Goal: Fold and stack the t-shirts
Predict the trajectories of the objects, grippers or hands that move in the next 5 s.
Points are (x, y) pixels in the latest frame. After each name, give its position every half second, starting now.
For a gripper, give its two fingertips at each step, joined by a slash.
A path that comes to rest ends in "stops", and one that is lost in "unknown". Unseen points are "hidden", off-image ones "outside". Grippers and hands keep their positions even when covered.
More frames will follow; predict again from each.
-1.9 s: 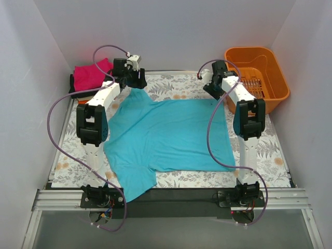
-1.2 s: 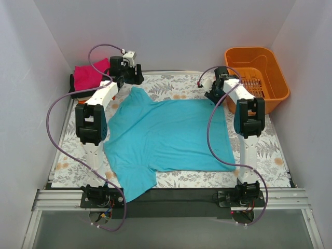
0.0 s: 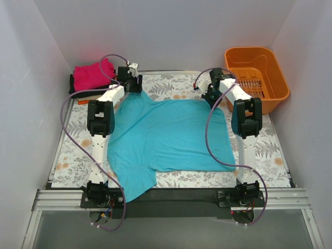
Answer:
turquoise t-shirt: (164, 139) (164, 139) (163, 138) (163, 142) (163, 147) stops
robot's left gripper: (133, 89)/(141, 90) (136, 86)/(137, 86) (129, 84)/(130, 84) (127, 109)/(129, 110) (126, 122)/(128, 123) (123, 123)/(128, 126) (117, 105)/(124, 107) (118, 111)/(125, 112) stops
robot's right gripper: (213, 109)/(213, 108) (213, 107)/(214, 106) (216, 105)/(217, 104) (220, 121)/(221, 120) (220, 123)/(221, 122) (221, 123)/(222, 119) (218, 111)/(220, 105) (216, 121)/(220, 115) (219, 116)/(220, 113) (219, 118)/(222, 112) (220, 117)/(221, 116)

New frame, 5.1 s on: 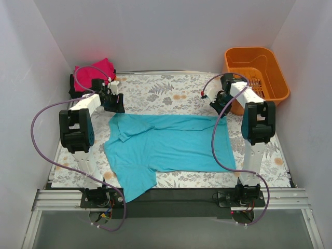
robot's left gripper: (118, 111)/(125, 112) (118, 111)/(124, 112) (115, 112)/(123, 113) (118, 113)/(120, 113) (116, 105)/(122, 106) (116, 113)/(122, 113) (116, 116)/(121, 116) (118, 119)/(120, 119) (113, 119)/(114, 119) (112, 113)/(118, 113) (121, 121)/(127, 123)
robot's right gripper: (221, 118)/(221, 117) (223, 122)/(224, 121) (228, 133)/(228, 133) (228, 131)/(229, 131) (224, 124)/(226, 119) (222, 119)/(223, 117) (221, 122)/(223, 120) (222, 121)/(223, 119) (223, 121)/(225, 119) (222, 120)/(225, 115) (221, 127)/(223, 122)

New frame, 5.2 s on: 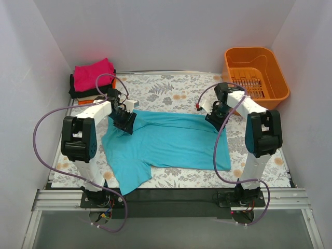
turquoise t-shirt: (160, 144) (160, 144) (160, 144) (160, 144) (160, 144) (160, 145) (160, 145) (160, 145) (160, 139) (161, 128) (161, 127)
robot's left gripper: (126, 131)/(132, 133) (125, 127)/(130, 130) (128, 124)/(133, 126) (129, 124)/(133, 126) (131, 129)/(133, 129) (129, 127)/(130, 127) (126, 131)/(130, 134) (125, 117)/(128, 118) (127, 108)/(130, 108) (124, 99)/(131, 102) (123, 159)/(126, 167)
robot's right gripper: (218, 131)/(221, 126) (220, 135)/(222, 132) (219, 135)/(220, 131) (219, 134)/(220, 132) (220, 133)/(220, 132) (222, 132)/(223, 131) (223, 136)/(225, 129) (216, 121)/(217, 118) (216, 117)/(218, 115) (213, 117)/(219, 106) (221, 157)/(223, 149)

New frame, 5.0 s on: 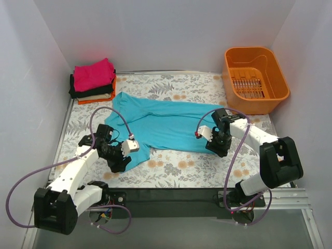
robot's left gripper: (122, 162)/(125, 170) (120, 164)/(122, 173) (121, 164)/(122, 168) (121, 158)/(122, 160) (117, 160)/(118, 161) (123, 114)/(124, 115) (130, 104)/(131, 105) (131, 101)/(135, 103) (131, 116)/(135, 117) (132, 123)/(139, 123) (137, 124)/(142, 124)
robot's right gripper: (221, 156)/(223, 148) (222, 156)/(223, 152) (223, 153)/(223, 152) (223, 152)/(224, 151) (227, 155)/(227, 154) (226, 132)/(226, 131) (224, 125)/(224, 124) (220, 127)/(224, 118) (220, 125)/(222, 121) (220, 136)/(224, 129) (222, 141)/(227, 133)

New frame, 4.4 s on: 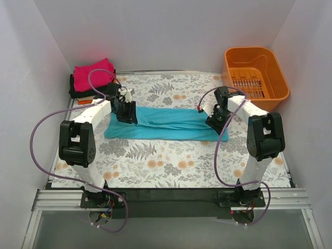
robot's left gripper: (132, 123)/(138, 123) (136, 124)/(142, 124) (143, 117)/(144, 117) (134, 124)/(142, 124) (140, 125)/(142, 125) (151, 103)/(156, 103) (139, 99)/(147, 100) (133, 99)/(140, 101) (137, 101)/(138, 101) (136, 98)/(137, 98) (133, 121)/(136, 123)
robot's right gripper: (219, 135)/(224, 127) (222, 141)/(227, 134) (223, 140)/(227, 132) (223, 138)/(227, 130) (223, 138)/(228, 130) (223, 137)/(228, 129) (222, 135)/(227, 127) (222, 135)/(227, 126) stops

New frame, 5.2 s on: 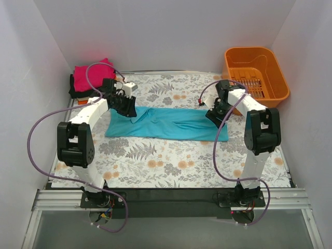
turquoise t-shirt: (165, 123) (165, 124) (167, 131) (168, 133) (172, 126) (173, 128) (174, 129) (167, 127) stops
robot's left gripper: (133, 114)/(137, 116) (143, 118)/(145, 118) (134, 114)/(139, 115) (135, 123)/(138, 123) (151, 101)/(154, 102) (149, 100)/(153, 101) (152, 108)/(155, 108) (156, 99)/(160, 99) (143, 118)/(146, 125) (148, 165)/(146, 173) (152, 171)/(149, 179)
robot's right gripper: (219, 129)/(224, 122) (219, 133)/(223, 128) (219, 156)/(221, 150) (217, 144)/(219, 139) (200, 160)/(201, 153) (200, 150)/(201, 144) (198, 160)/(199, 155) (177, 164)/(179, 157) (190, 166)/(188, 153) (187, 176)/(182, 166) (186, 179)/(180, 170)

